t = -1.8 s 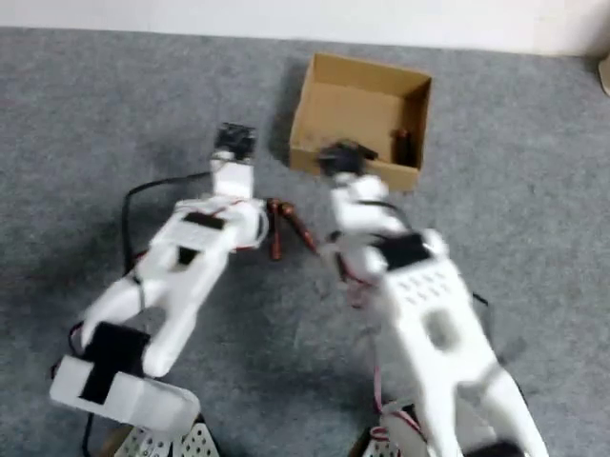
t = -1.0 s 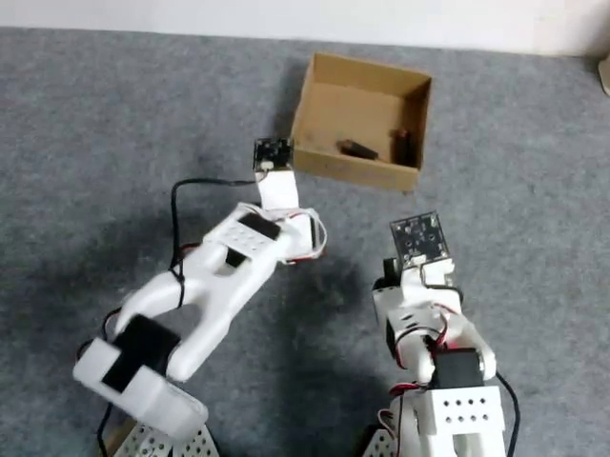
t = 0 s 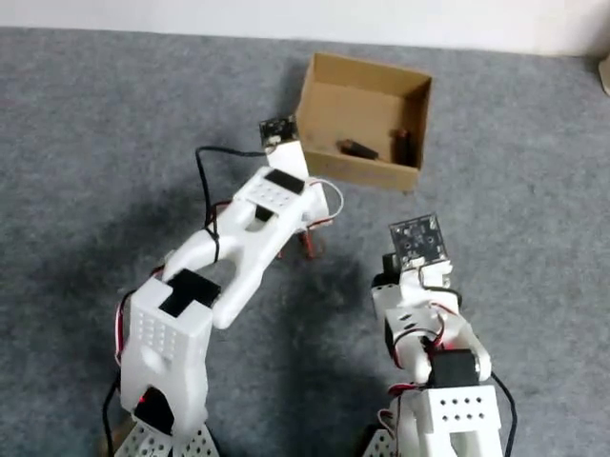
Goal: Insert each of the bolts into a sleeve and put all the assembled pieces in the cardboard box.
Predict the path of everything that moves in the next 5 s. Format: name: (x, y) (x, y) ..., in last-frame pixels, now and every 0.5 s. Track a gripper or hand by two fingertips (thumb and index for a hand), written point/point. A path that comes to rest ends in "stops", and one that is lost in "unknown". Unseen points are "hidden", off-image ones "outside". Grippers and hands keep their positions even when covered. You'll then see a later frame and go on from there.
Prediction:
copper bolt: (302, 231) (291, 229) (280, 227) (283, 225) (285, 224) (288, 223) (288, 225) (291, 231) (303, 250) (315, 262) (326, 265)
black sleeve: (391, 267) (380, 257) (370, 248) (355, 249) (340, 251) (325, 253) (315, 259) (307, 264) (311, 266) (317, 265) (325, 264)
left gripper: (293, 227)/(307, 222) (281, 222)/(296, 221) (269, 218)/(286, 220) (270, 216)/(288, 215) (271, 214)/(290, 209) (272, 211)/(292, 204) (272, 212)/(291, 205) (277, 218)/(293, 211) (295, 239)/(309, 235) (291, 236)/(331, 246) (248, 221)/(277, 229)
right gripper: (382, 274)/(402, 270) (371, 264)/(391, 259) (360, 253)/(380, 248) (345, 255)/(365, 247) (330, 256)/(349, 246) (315, 257)/(334, 246) (305, 262)/(323, 249) (297, 267)/(315, 253) (302, 269)/(320, 255) (309, 268)/(327, 254) (315, 264)/(334, 252)

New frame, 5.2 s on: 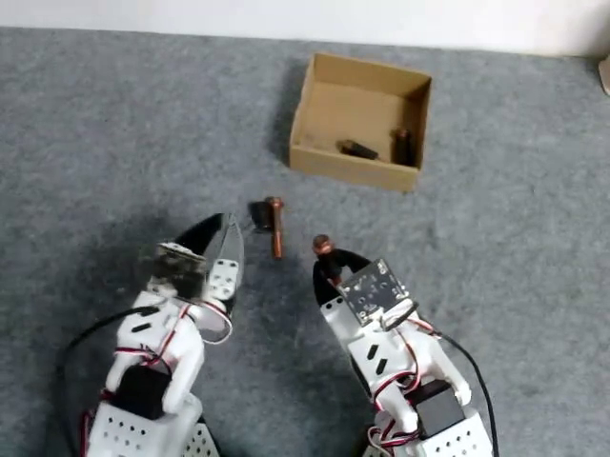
copper bolt: (330, 265) (356, 213) (381, 162) (390, 128) (389, 142) stops
black sleeve: (329, 264) (355, 213) (380, 163) hidden hidden hidden (388, 142) stops
left gripper: (223, 213)/(234, 213) (221, 213)/(229, 214) (218, 212)/(224, 215) (227, 223)/(237, 226) (227, 223)/(237, 226) (211, 220)/(222, 222) (200, 218)/(212, 220) (196, 218)/(207, 220) (181, 217)/(192, 218) (152, 214)/(163, 212) (135, 211)/(145, 208)
right gripper: (318, 262)/(336, 250) (343, 215)/(363, 205) (368, 168)/(390, 159) (382, 125)/(401, 121) (378, 136)/(401, 132) (385, 109)/(446, 91) (367, 125)/(447, 97) (311, 205)/(382, 172) (264, 246)/(321, 213) (237, 233)/(278, 204) (224, 231)/(264, 198)
hand on the right: outside outside outside (446, 451)/(460, 421) (444, 455)/(419, 446) outside outside outside outside outside outside

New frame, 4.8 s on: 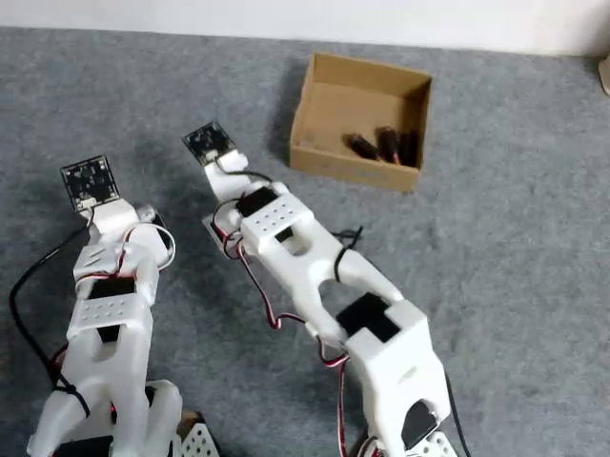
left gripper: (138, 211)/(149, 208) (129, 211)/(140, 208) (120, 210)/(130, 207) (86, 209)/(96, 204) (62, 208)/(71, 203) (79, 205)/(89, 200) (145, 204)/(164, 197) (213, 221)/(242, 209) (222, 238)/(250, 222) stops
right gripper: (227, 230)/(266, 199) (220, 231)/(261, 197) (213, 232)/(256, 196) (198, 245)/(237, 212) (191, 256)/(220, 231) (200, 242)/(219, 226) (275, 191)/(296, 180) (390, 169)/(412, 164) (406, 196)/(427, 192) (405, 200)/(426, 197) (403, 205)/(424, 201)

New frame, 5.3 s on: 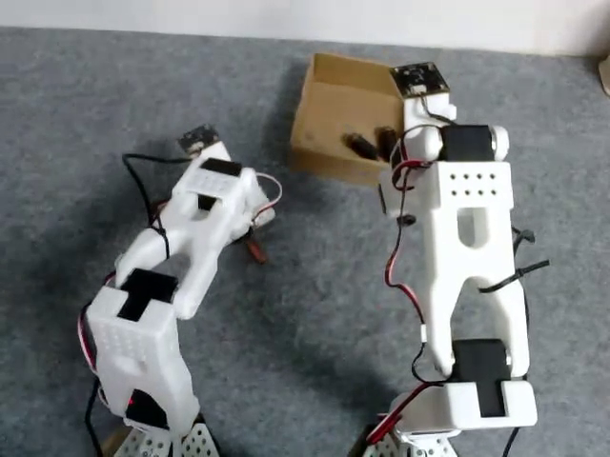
copper bolt: (243, 239) (244, 195) (231, 163) (240, 174) (269, 199) (298, 223) (305, 238) (317, 258) (322, 274) (321, 273) (317, 264)
black sleeve: hidden (404, 202) (380, 228) (355, 248) (339, 253) (324, 259) (324, 261) (323, 266) (322, 273) (320, 272) (316, 263)
left gripper: (228, 239)/(251, 227) (235, 197)/(251, 193) (223, 162)/(241, 157) (231, 170)/(251, 163) (260, 195)/(279, 188) (288, 220)/(308, 213) (295, 233)/(315, 229) (306, 246)/(335, 252) (286, 240)/(352, 267) (247, 227)/(307, 244) (245, 212)/(266, 228)
right gripper: (402, 208)/(423, 204) (397, 207)/(420, 202) (369, 227)/(392, 219) (343, 245)/(364, 234) (327, 253)/(347, 238) (312, 261)/(330, 242) (313, 265)/(332, 247) (313, 269)/(335, 252) (308, 267)/(330, 251) (306, 270)/(327, 254) (303, 260)/(324, 245)

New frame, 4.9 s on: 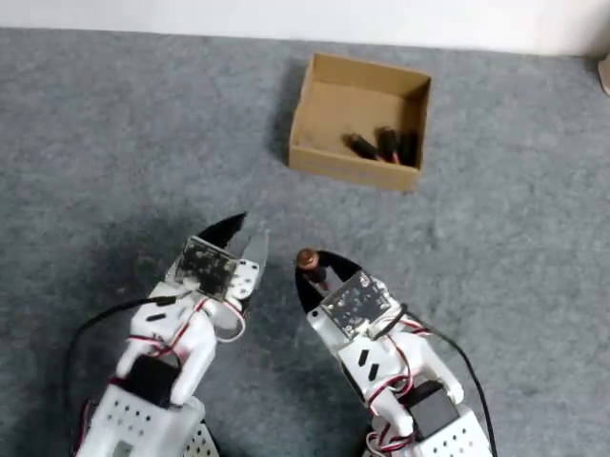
copper bolt: (315, 271) (325, 234) (335, 197) (345, 164) (356, 151) (368, 141) (372, 140) stops
black sleeve: (315, 270) (324, 233) (334, 195) (342, 165) hidden hidden hidden (370, 138) stops
left gripper: (247, 211)/(268, 228) (239, 214)/(257, 226) (231, 218)/(245, 224) (224, 220)/(236, 223) (224, 220)/(236, 223) (224, 220)/(236, 223) (224, 220)/(236, 223) (224, 220)/(236, 223) (214, 221)/(224, 226) (206, 269)/(216, 273) (204, 303)/(214, 307)
right gripper: (300, 267)/(321, 251) (312, 232)/(333, 219) (324, 197)/(344, 186) (336, 166)/(356, 158) (347, 155)/(367, 147) (357, 144)/(379, 136) (369, 139)/(407, 129) (382, 136)/(439, 121) (393, 199)/(473, 180) (423, 252)/(505, 248) (436, 276)/(513, 285)
hand on the right: outside outside outside outside (405, 455)/(389, 451) (407, 455)/(413, 430) outside outside outside outside outside

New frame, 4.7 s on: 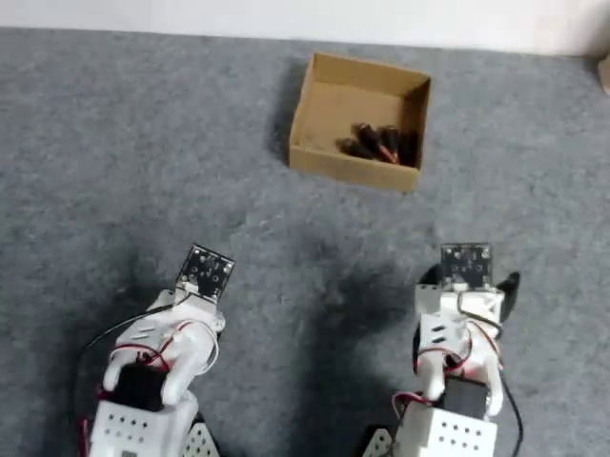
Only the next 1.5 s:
left gripper: (204, 300)/(214, 304) (204, 306)/(214, 310) (203, 312)/(214, 315) (203, 315)/(213, 319)
right gripper: (439, 266)/(518, 272) (433, 284)/(510, 293) (427, 302)/(502, 314) (423, 312)/(498, 327)

